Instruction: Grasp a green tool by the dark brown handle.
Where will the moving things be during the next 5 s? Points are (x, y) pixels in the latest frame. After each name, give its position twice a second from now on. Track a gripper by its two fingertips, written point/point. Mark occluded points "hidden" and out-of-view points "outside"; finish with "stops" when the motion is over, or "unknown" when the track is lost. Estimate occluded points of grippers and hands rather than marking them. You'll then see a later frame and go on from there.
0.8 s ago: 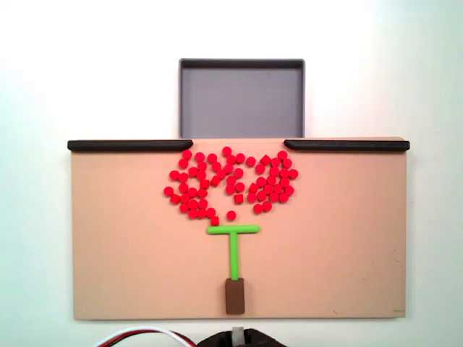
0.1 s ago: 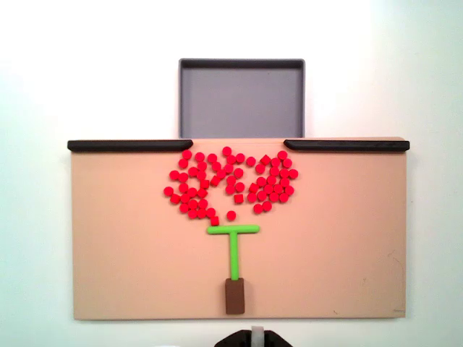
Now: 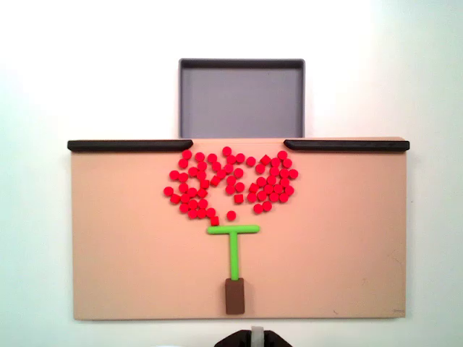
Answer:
black robot gripper: (255, 329)/(261, 329) (260, 328)/(266, 328) (242, 318)/(255, 316) (231, 312)/(256, 310) (219, 306)/(258, 304) (210, 301)/(259, 299) (209, 300)/(258, 298) (209, 300)/(257, 298) (211, 298)/(256, 296) (213, 296)/(254, 295) (217, 296)/(253, 294)

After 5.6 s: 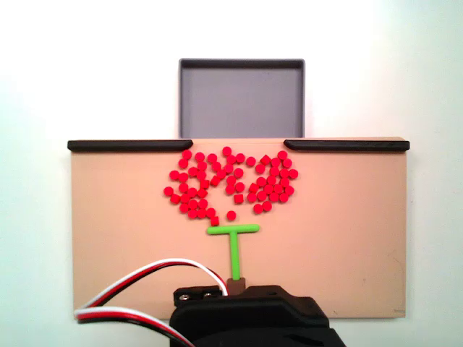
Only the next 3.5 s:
green T-shaped tool with brown handle: (235, 265) (238, 265) (239, 265) (239, 271) (240, 278) (245, 280) (245, 280) (240, 279)
black robot gripper: (225, 296)/(250, 294) (228, 296)/(250, 294) (229, 296)/(251, 294) (229, 303)/(252, 302) (229, 310)/(253, 310) (233, 313)/(259, 312) (233, 313)/(259, 312) (229, 312)/(255, 312)

